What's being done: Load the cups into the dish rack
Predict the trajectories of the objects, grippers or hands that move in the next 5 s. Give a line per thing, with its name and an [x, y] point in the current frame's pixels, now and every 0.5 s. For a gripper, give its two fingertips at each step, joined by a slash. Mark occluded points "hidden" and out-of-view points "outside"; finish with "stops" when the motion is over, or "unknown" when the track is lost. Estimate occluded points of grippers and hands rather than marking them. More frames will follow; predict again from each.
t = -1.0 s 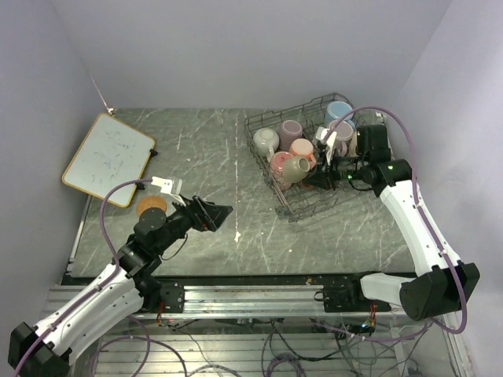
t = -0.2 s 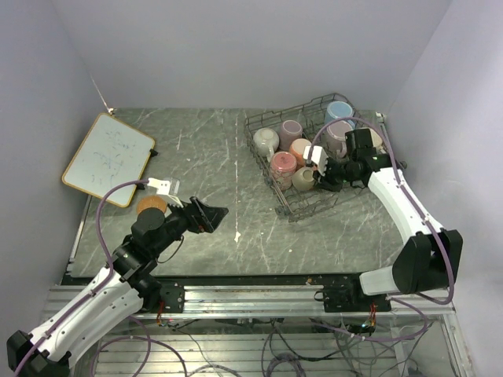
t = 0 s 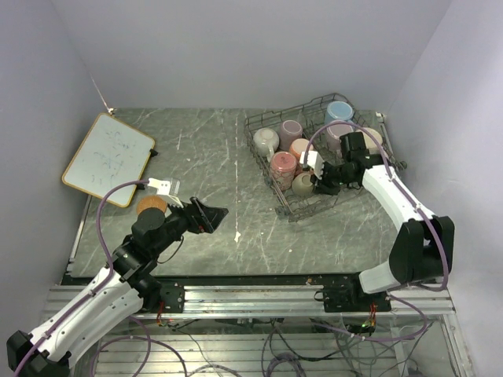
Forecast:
small olive-grey cup: [303, 185] [301, 190] [301, 191] [300, 192] stops
robot's left gripper: [208, 207]/[226, 209] [208, 207]/[226, 209] [207, 207]/[225, 209] [207, 207]/[225, 210] [206, 207]/[224, 210] [206, 207]/[224, 210] [203, 200]/[223, 203] [193, 184]/[217, 188] [201, 144]/[228, 153] [196, 108]/[226, 121] [182, 108]/[214, 122]
robot's right gripper: [314, 190]/[315, 187] [312, 196]/[313, 193] [312, 197]/[312, 194] [311, 196]/[311, 193] [309, 199]/[310, 194] [308, 194]/[310, 182] [310, 188]/[316, 171] [307, 173]/[325, 148] [313, 135]/[337, 115] [326, 111]/[356, 91] [334, 95]/[367, 76]

